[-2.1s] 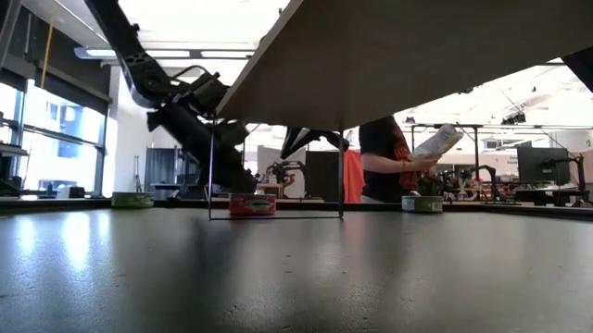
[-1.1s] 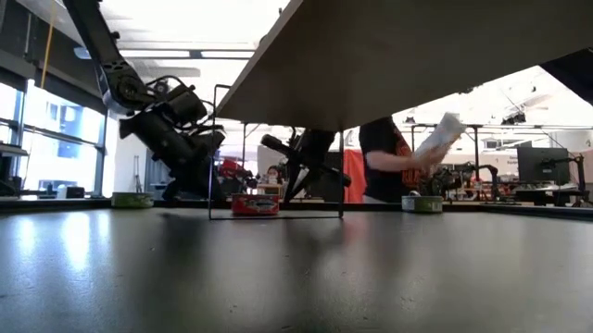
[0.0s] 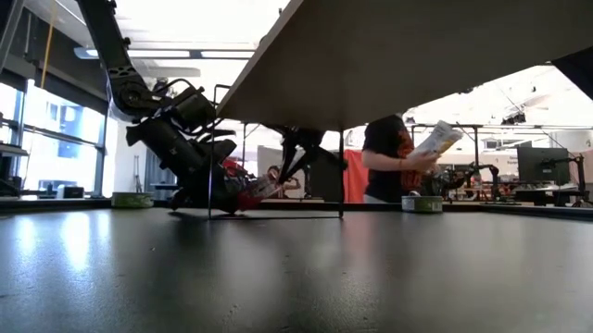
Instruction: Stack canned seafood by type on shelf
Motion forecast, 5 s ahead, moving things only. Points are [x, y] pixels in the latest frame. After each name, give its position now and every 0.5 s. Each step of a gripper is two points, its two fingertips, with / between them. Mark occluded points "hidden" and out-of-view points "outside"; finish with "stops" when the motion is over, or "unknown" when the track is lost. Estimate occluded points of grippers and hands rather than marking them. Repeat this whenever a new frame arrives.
red tuna can: [258, 191] [255, 186] [247, 178] [261, 189] stops
left gripper: [236, 211]/[233, 208] [236, 212]/[233, 209] [237, 212]/[233, 209] [252, 209]/[247, 205] [254, 201]/[250, 197] [248, 182]/[245, 180] [242, 164]/[239, 162] [243, 165]/[240, 163] [245, 170]/[242, 168] [250, 195]/[246, 192] [252, 195]/[248, 192]
right gripper: [277, 183]/[281, 183] [273, 170]/[277, 171] [257, 153]/[259, 154] [252, 159]/[256, 160] [254, 155]/[258, 156] [261, 147]/[264, 148] [267, 139]/[270, 140] [277, 144]/[281, 145] [288, 152]/[293, 153] [280, 173]/[284, 174] [284, 179]/[287, 179]

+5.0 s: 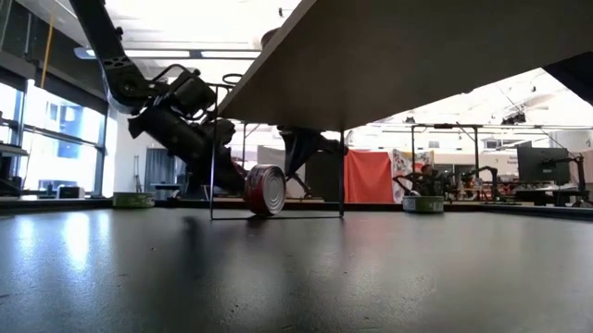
red tuna can: [265, 191] [269, 191] [267, 191] [268, 190] [269, 190] [269, 190] [269, 190] [269, 190] [268, 192] [265, 199] [266, 203]
left gripper: [252, 195]/[248, 192] [260, 195]/[257, 192] [264, 188]/[260, 186] [263, 188]/[259, 185] [253, 180]/[249, 177] [240, 163]/[237, 160] [228, 146]/[225, 143] [226, 142]/[223, 140] [227, 144]/[224, 141] [226, 147]/[224, 144] [236, 159]/[234, 156]
right gripper: [284, 179]/[287, 179] [280, 174]/[284, 174] [268, 169]/[272, 169] [256, 162]/[261, 162] [256, 160]/[261, 161] [262, 162]/[267, 163] [268, 164]/[274, 166] [269, 165]/[275, 167] [266, 164]/[272, 165] [260, 158]/[265, 160] [263, 167]/[267, 169]

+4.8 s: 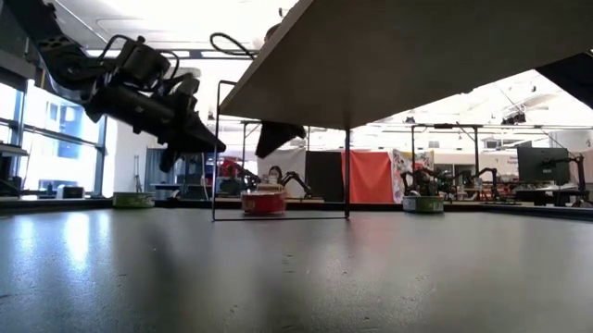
wooden shelf with black metal legs: [405, 87] [405, 87] [406, 87] [409, 88] [410, 89] [412, 89] [413, 90] [413, 90] [420, 86] stops
blue seafood can: [295, 44] [295, 44] [297, 44] [299, 43] [301, 43] [302, 42] [304, 41] [304, 41] [357, 17] [378, 7] [378, 7]
left gripper: [226, 149]/[223, 146] [252, 174]/[249, 171] [260, 186]/[257, 184] [263, 188]/[260, 186] [265, 179]/[262, 176] [263, 181]/[260, 179] [260, 188]/[257, 186] [259, 191]/[257, 190] [253, 161]/[250, 159] [252, 139]/[250, 137] [262, 100]/[259, 98]
right gripper: [257, 155]/[261, 157] [271, 185]/[275, 187] [278, 191]/[282, 192] [283, 191]/[287, 191] [288, 192]/[292, 192] [293, 188]/[297, 188] [287, 184]/[290, 184] [271, 154]/[274, 154] [298, 66]/[304, 68] outside outside

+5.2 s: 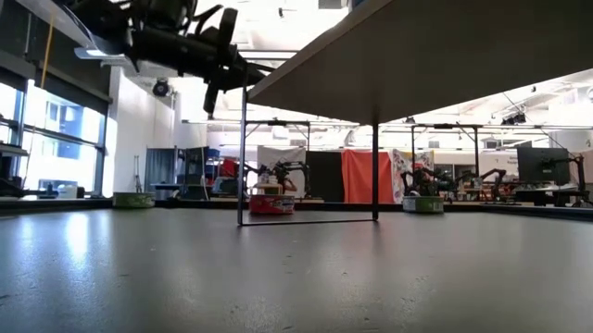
red tuna can: [272, 204] [272, 204] [272, 204] [271, 204] [269, 204] [269, 204] [269, 204] [269, 204] [249, 204] [190, 203] [180, 205]
wooden shelf with black metal legs: [423, 85] [419, 87] [416, 90] [408, 100] [403, 110] [410, 110] [414, 111] stops
blue seafood can: [378, 7] [364, 17] [350, 27] [327, 51] [319, 70] [333, 71] [337, 73] stops
left gripper: [268, 79]/[264, 76] [255, 104]/[251, 102] [242, 130]/[239, 127] [240, 144]/[237, 142] [252, 148]/[250, 145] [268, 146]/[265, 143] [262, 152]/[259, 149] [260, 179]/[256, 177] [238, 196]/[234, 194] [181, 194]/[177, 192] [170, 195]/[165, 193]
right gripper: outside outside outside outside outside [482, 12]/[487, 13] [449, 15]/[455, 16] [428, 15]/[433, 16] [423, 15]/[427, 17] [432, 9]/[436, 11] outside

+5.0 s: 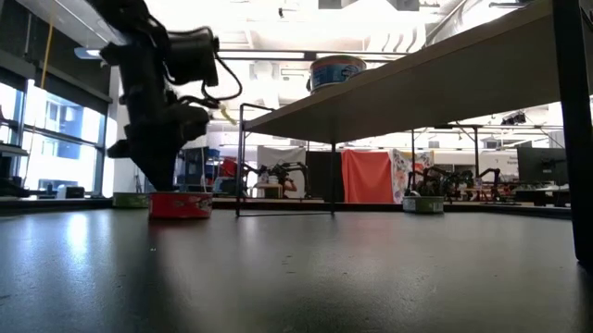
red tuna can: [180, 205] [190, 209] [170, 212] [117, 214] [246, 220] [246, 220] [246, 220] [246, 220] [231, 201] [219, 186] [213, 180]
left gripper: [170, 195]/[165, 193] [175, 195]/[169, 193] [151, 193]/[144, 191] [142, 189]/[135, 185] [189, 119]/[183, 116] [203, 147]/[197, 143] [207, 165]/[201, 161] [209, 179]/[203, 176] [201, 198]/[195, 194] [195, 218]/[189, 214] [187, 224]/[181, 219]
right gripper: outside outside outside outside outside [339, 138]/[350, 141] [340, 188]/[351, 191] [341, 252]/[353, 254] [301, 222]/[314, 227] [267, 184]/[279, 189] [242, 133]/[253, 138]

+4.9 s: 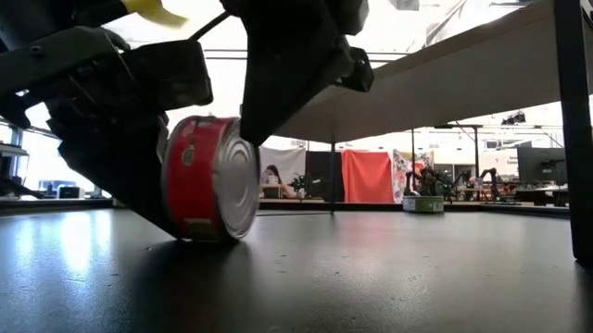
red tuna can: [211, 179] [227, 181] [239, 182] [234, 182] [213, 180] [193, 177] [172, 173] [182, 78] [287, 5] [363, 21] [382, 39]
left gripper: [193, 239]/[186, 234] [151, 126]/[145, 122] [120, 43]/[114, 40] outside outside outside outside outside outside outside outside
right gripper: [244, 139]/[255, 143] [230, 95]/[240, 99] [224, 81]/[242, 84] [233, 136]/[272, 142] [224, 151]/[258, 164] [203, 148]/[236, 157] [179, 153]/[193, 161] [183, 54]/[187, 61] outside [358, 14]/[357, 18] [374, 33]/[376, 38]

